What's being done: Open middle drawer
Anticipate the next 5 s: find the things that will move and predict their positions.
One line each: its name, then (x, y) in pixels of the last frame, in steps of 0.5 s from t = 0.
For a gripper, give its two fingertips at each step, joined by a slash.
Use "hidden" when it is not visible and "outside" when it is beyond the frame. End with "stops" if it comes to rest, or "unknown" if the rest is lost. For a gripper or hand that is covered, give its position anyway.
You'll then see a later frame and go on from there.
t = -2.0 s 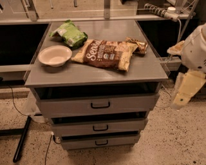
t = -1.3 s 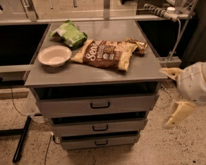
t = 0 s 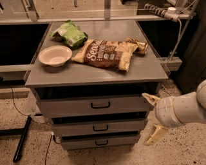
white gripper with yellow fingers: (142, 94)/(146, 144) (140, 102)/(143, 148) (139, 107)/(141, 150) (138, 109)/(140, 150) (136, 111)/(137, 148) (134, 113)/(134, 148) (132, 113)/(132, 148) (131, 113)/(130, 146) (130, 112)/(128, 142) (131, 111)/(128, 140) (130, 112)/(127, 138)

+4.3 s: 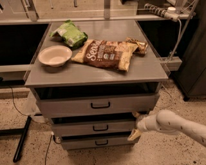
white gripper with yellow fingers: (132, 111)/(128, 140) (131, 111)/(128, 139) (129, 112)/(126, 137) (127, 115)/(126, 129) (127, 119)/(126, 129) (127, 121)/(126, 131) (127, 121)/(127, 131) (127, 121)/(126, 131) (129, 119)/(127, 134) (131, 117)/(128, 139) (132, 119)/(130, 133)

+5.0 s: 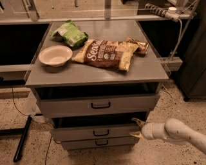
gray drawer with black handle: (100, 128) (101, 130) (101, 131) (101, 130) (101, 129) (101, 128) (101, 128) (101, 128) (101, 130) (101, 132) (101, 134)
white gripper with yellow fingers: (132, 119)/(130, 133) (132, 125)/(131, 133) (132, 127)/(131, 135) (132, 125)/(131, 135) (131, 122)/(130, 136) (132, 119)/(131, 138) (135, 113)/(134, 146) (132, 118)/(131, 139) (133, 124)/(133, 136) (136, 130)/(136, 136) (137, 133)/(136, 139)

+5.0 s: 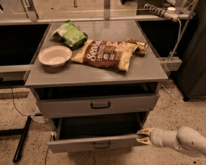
gray drawer with black handle: (101, 134) (101, 133) (101, 133) (101, 133) (101, 132) (101, 132) (100, 132) (101, 137) (101, 142) stops
white gripper with yellow fingers: (137, 133)/(136, 139) (137, 133)/(136, 139) (137, 127)/(136, 143) (140, 119)/(138, 151) (137, 117)/(136, 151) (136, 119)/(135, 148) (134, 125)/(133, 141) (137, 135)/(136, 148) (142, 147)/(140, 157) stops

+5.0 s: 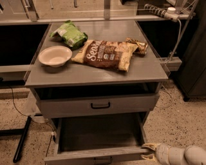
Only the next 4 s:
white gripper with yellow fingers: (142, 146)/(141, 156) (145, 139)/(146, 163) (146, 140)/(146, 162) (144, 145)/(144, 158) (145, 150)/(144, 159) (144, 150)/(143, 159) (144, 150)/(143, 159) (147, 143)/(145, 162) (149, 137)/(148, 164)

